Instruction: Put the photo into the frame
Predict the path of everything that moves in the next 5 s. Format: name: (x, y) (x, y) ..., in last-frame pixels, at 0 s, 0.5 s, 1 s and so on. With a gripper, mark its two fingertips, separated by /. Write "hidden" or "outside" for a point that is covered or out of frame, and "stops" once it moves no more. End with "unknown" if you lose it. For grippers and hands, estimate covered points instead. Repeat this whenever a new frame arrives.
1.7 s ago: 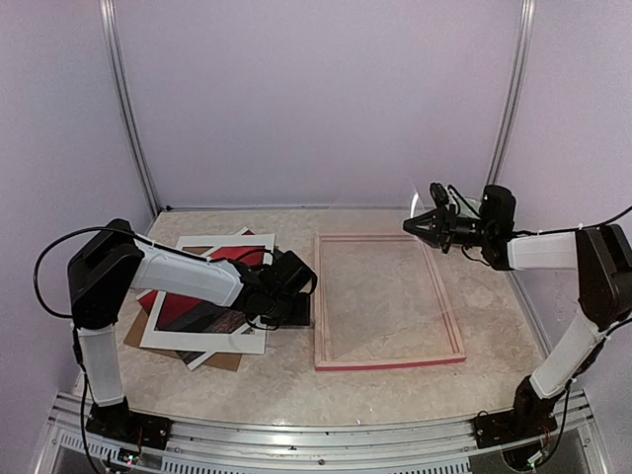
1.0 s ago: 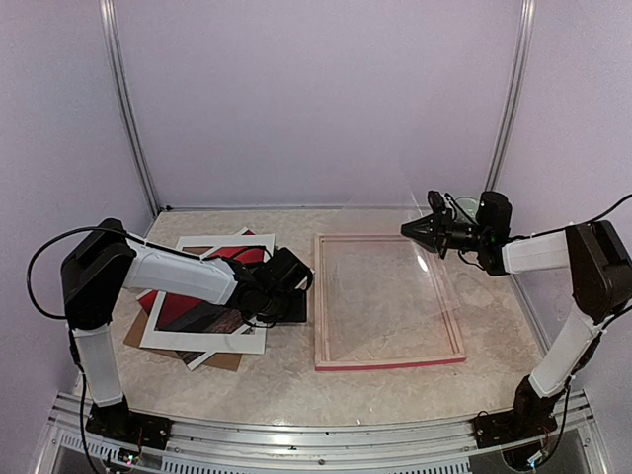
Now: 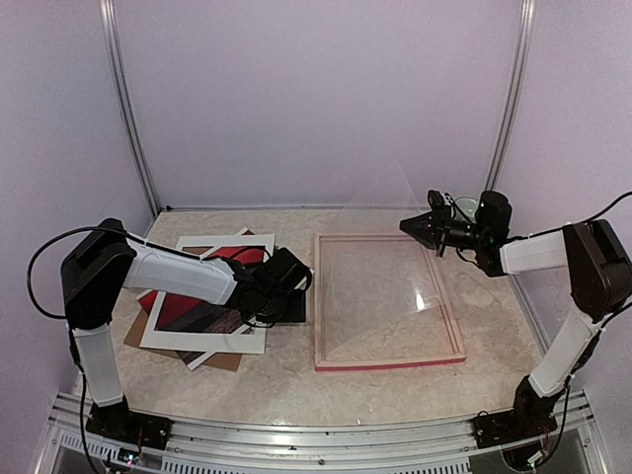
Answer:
clear plastic sheet: (380, 262) (379, 267) (378, 271) (373, 277) (372, 280) (372, 283) (374, 287) (375, 289) stops
robot's right gripper: (401, 225)/(401, 226) (401, 235)/(401, 236) (400, 237)/(400, 239) (398, 240)/(398, 247) (397, 243)/(398, 260) (396, 241)/(402, 262) (396, 249)/(405, 271) (397, 254)/(409, 276) (398, 258)/(414, 279) (398, 261)/(418, 281) (400, 265)/(422, 283)

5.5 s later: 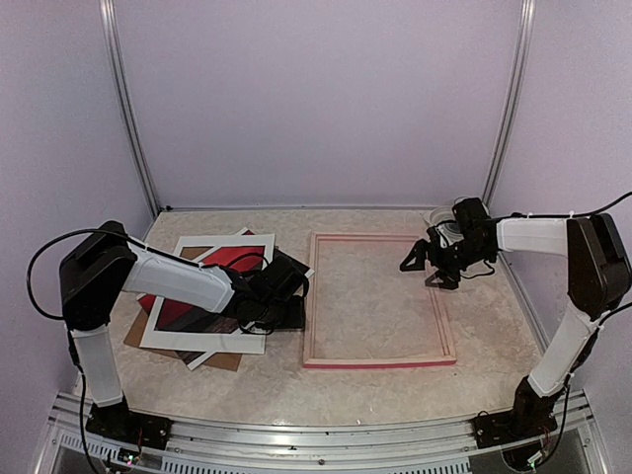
robot's right gripper: (401, 268)/(425, 283) (404, 271)/(431, 285) (408, 274)/(436, 286) (410, 274)/(439, 284) (412, 274)/(441, 284) (407, 282)/(436, 291) (400, 285)/(429, 292) (399, 279)/(430, 285) (398, 296)/(431, 294) (405, 315)/(440, 310) (412, 323)/(447, 319)

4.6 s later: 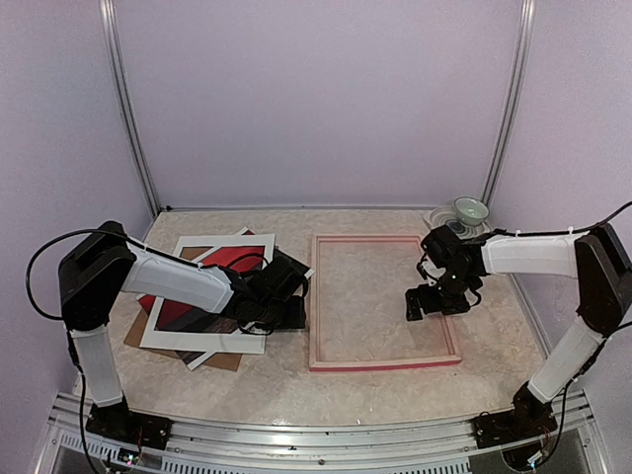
robot's left gripper: (283, 319)/(304, 317) (284, 319)/(304, 317) (284, 319)/(305, 318) (284, 319)/(305, 318) (285, 320)/(306, 318) (285, 320)/(306, 319) (285, 320)/(306, 319) (285, 320)/(306, 319) (278, 326)/(299, 325) (277, 329)/(299, 328) (275, 331)/(297, 331)
robot's right gripper: (408, 318)/(443, 313) (411, 324)/(445, 319) (410, 328)/(446, 322) (410, 339)/(444, 332) (404, 352)/(439, 341) (401, 331)/(437, 320) (387, 289)/(425, 281) (382, 238)/(416, 237) (383, 257)/(415, 255) (389, 242)/(421, 242) (387, 250)/(418, 250)

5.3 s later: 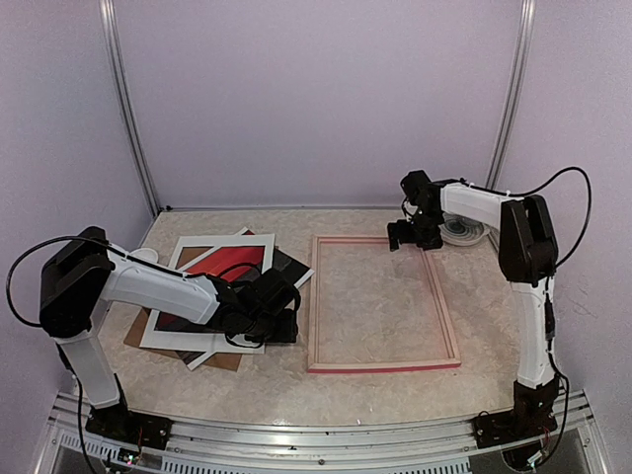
robot's left gripper: (275, 331)/(297, 331) (278, 330)/(299, 330) (282, 325)/(304, 325) (282, 322)/(304, 322) (273, 325)/(295, 325) (270, 323)/(292, 323) (263, 303)/(293, 301) (244, 298)/(284, 296) (246, 329)/(281, 332) (250, 327)/(283, 328) (251, 326)/(281, 325)
robot's right gripper: (391, 249)/(423, 249) (409, 285)/(446, 283) (411, 335)/(452, 331) (413, 356)/(454, 352) (405, 355)/(445, 352) (405, 351)/(445, 352) (376, 289)/(417, 292) (322, 273)/(360, 275) (322, 284)/(359, 285) (338, 288)/(372, 289) (311, 278)/(340, 285)

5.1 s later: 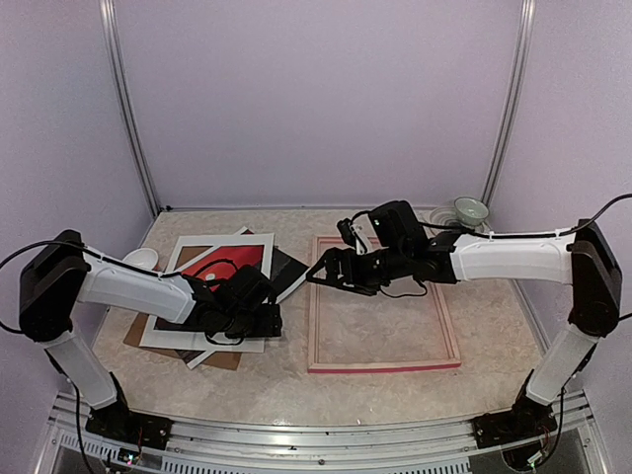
white mat board: (214, 294) (214, 294) (214, 294) (214, 294) (212, 293) (211, 292) (211, 292) (211, 293) (219, 293) (249, 295) (278, 296)
robot's left gripper: (250, 325)/(280, 323) (239, 317)/(268, 310) (216, 332)/(231, 326) (219, 345)/(228, 341) (225, 343)/(234, 340) (225, 344)/(234, 340) (225, 344)/(234, 340) (220, 345)/(235, 338) (206, 337)/(227, 326) (198, 337)/(222, 325) (196, 336)/(228, 323)
robot's right gripper: (307, 278)/(336, 286) (290, 286)/(315, 299) (257, 296)/(284, 311) (247, 308)/(277, 323) (240, 306)/(269, 322) (239, 309)/(263, 325) (251, 324)/(263, 331) (257, 333)/(258, 333) (257, 324)/(257, 324) (297, 326)/(297, 326) (332, 332)/(332, 332)

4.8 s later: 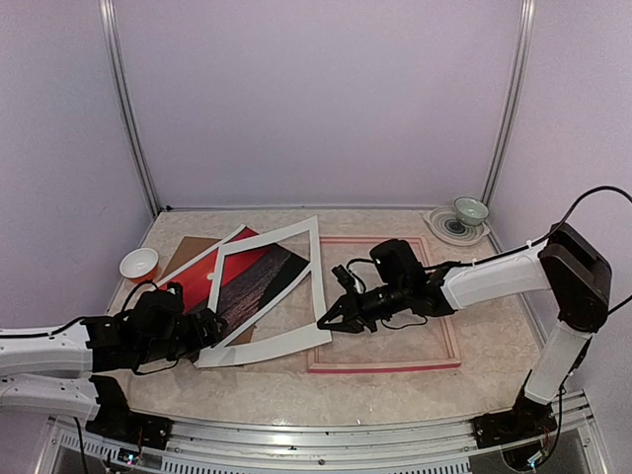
white mat board: (266, 295) (302, 296) (332, 292) (347, 296) (357, 297) (367, 294) (377, 293) (378, 291) (377, 290) (378, 294) (378, 297)
robot's left gripper: (195, 337)/(226, 323) (204, 323)/(238, 315) (224, 330)/(261, 329) (235, 314)/(273, 313) (232, 329)/(268, 324) (233, 330)/(269, 322) (233, 331)/(269, 323) stops
robot's right gripper: (320, 326)/(320, 326) (361, 332)/(361, 332) (391, 327)/(391, 327) (412, 335)/(412, 335) (426, 337)/(426, 337) (433, 336)/(433, 336) (440, 335)/(440, 335) (442, 321)/(442, 321) (443, 323)/(443, 323) (438, 322)/(439, 322) (433, 322)/(450, 324)

